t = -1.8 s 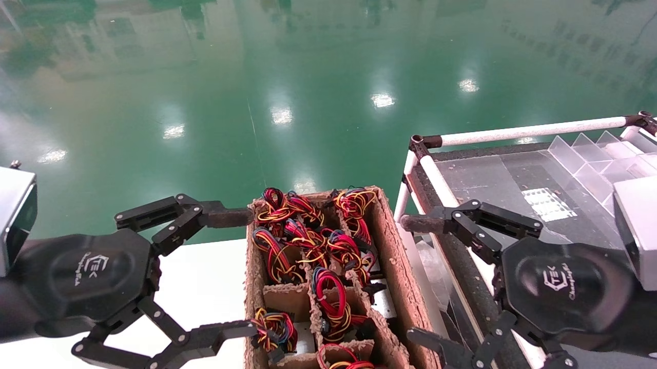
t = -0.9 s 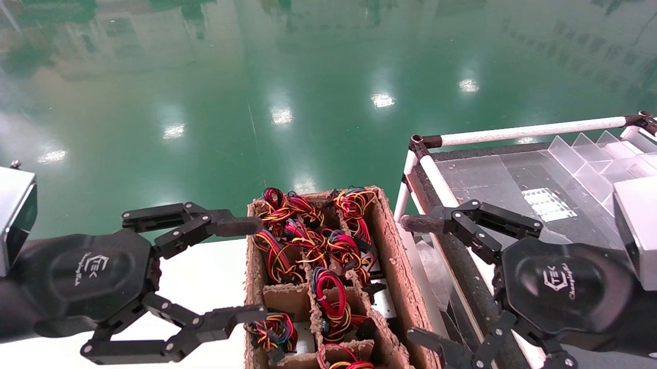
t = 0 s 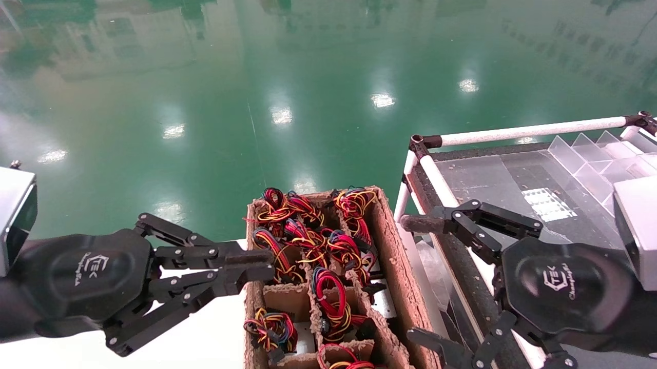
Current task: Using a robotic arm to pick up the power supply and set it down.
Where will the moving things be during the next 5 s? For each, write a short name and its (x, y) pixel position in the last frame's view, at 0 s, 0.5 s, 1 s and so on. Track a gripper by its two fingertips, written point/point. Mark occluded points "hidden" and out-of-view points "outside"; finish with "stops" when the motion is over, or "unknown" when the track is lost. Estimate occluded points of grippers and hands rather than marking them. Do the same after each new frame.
grey power supply with coloured cables: (368, 283) (368, 283) (368, 283) (368, 283) (368, 283) (368, 283) (368, 282) (368, 280) (373, 263) (383, 232) (392, 201)
robot's left gripper: (272, 277)/(272, 255) (273, 268)/(273, 262) (272, 274)/(272, 257) (267, 297)/(267, 238) (255, 321)/(258, 222) (249, 331)/(253, 216) stops
robot's right gripper: (396, 337)/(402, 243) (396, 337)/(402, 243) (396, 329)/(403, 241) (374, 282)/(388, 226) (348, 270)/(361, 226) (337, 268)/(350, 229) (342, 266)/(353, 237) (343, 258)/(349, 245) (344, 240)/(345, 237) (356, 198)/(357, 196) (394, 118)/(396, 117)

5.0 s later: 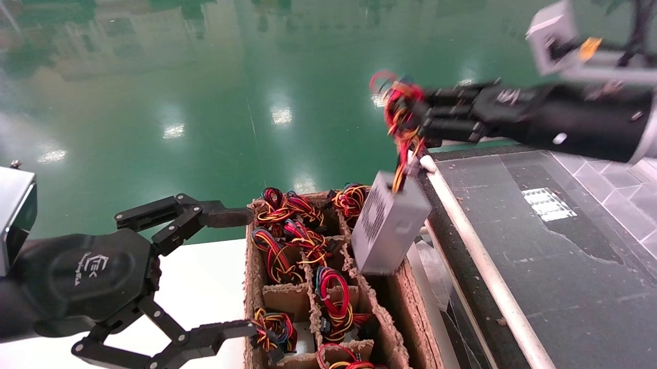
grey power supply with coloured cables: (393, 199) (439, 182) (485, 165) (502, 156) (477, 160) (457, 136) (461, 147) (458, 135) (453, 131) (452, 136) (451, 137)
robot's right gripper: (398, 113)/(399, 111) (456, 57)/(458, 55) (512, 62)/(514, 60) (513, 84)/(515, 83) (474, 81)/(476, 80) (450, 70)/(452, 68) (458, 75)/(459, 74) (454, 64)/(456, 62) (446, 63)/(448, 62) (445, 71)/(447, 69) (444, 76)/(452, 69)

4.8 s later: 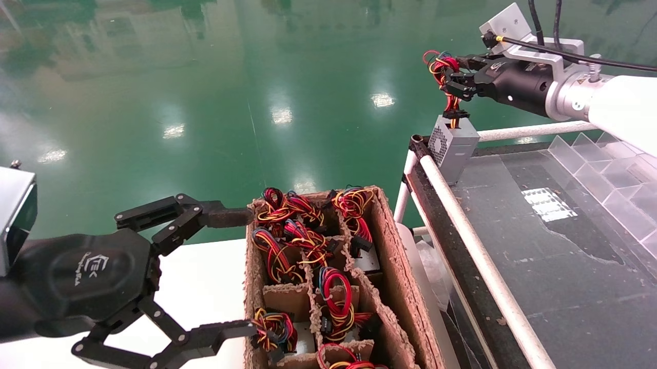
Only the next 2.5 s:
robot's right gripper: (445, 74)/(449, 70) (443, 82)/(459, 69) (447, 91)/(475, 70) (457, 68)/(493, 47) (451, 73)/(485, 50) (436, 105)/(466, 74)

